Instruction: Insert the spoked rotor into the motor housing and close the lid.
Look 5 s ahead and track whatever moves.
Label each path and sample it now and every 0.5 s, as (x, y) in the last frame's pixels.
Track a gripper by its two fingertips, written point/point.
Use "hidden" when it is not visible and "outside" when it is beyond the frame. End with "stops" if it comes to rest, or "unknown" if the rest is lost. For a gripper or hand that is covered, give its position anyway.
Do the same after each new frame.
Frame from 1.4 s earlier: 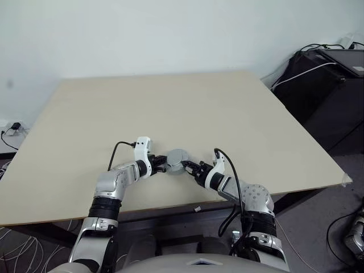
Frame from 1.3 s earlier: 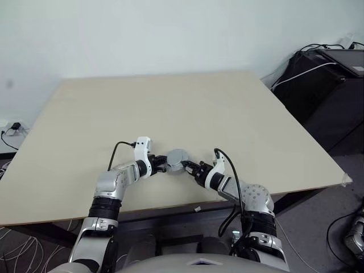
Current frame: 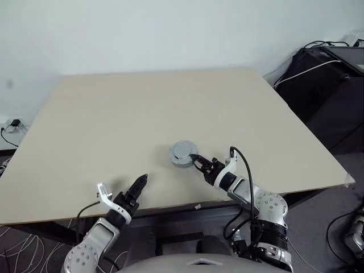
gray motor housing with lid: (184, 154) (172, 156) (163, 164) (156, 170) (154, 171) (154, 171) (141, 161) (131, 147) (133, 142) (133, 139) (132, 143)
left gripper: (147, 174)/(146, 180) (150, 170)/(150, 182) (153, 167)/(156, 178) (151, 163)/(154, 175) (152, 164)/(153, 174) (152, 163)/(153, 174) (139, 155)/(140, 164) (129, 141)/(130, 149) (132, 134)/(132, 142) (132, 131)/(132, 139) (132, 135)/(132, 143)
right gripper: (190, 155)/(191, 162) (179, 158)/(181, 164) (169, 164)/(172, 171) (163, 170)/(166, 176) (163, 171)/(166, 177) (165, 165)/(170, 174) (184, 163)/(180, 171) (201, 164)/(186, 178) stops

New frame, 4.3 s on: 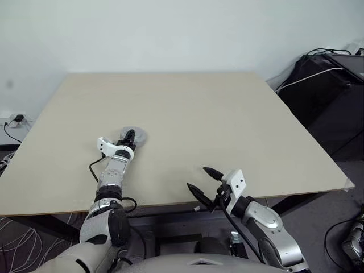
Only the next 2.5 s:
gray motor housing with lid: (133, 137) (132, 141) (132, 145) stops
left gripper: (132, 130)/(133, 138) (132, 133)/(132, 141) (132, 141)/(132, 148) (133, 158)/(141, 164) (133, 162)/(154, 169) (130, 159)/(154, 166)
right gripper: (203, 168)/(187, 183) (202, 167)/(186, 182) (201, 165)/(185, 181) (199, 166)/(183, 180) (208, 164)/(189, 177) (222, 162)/(201, 172)

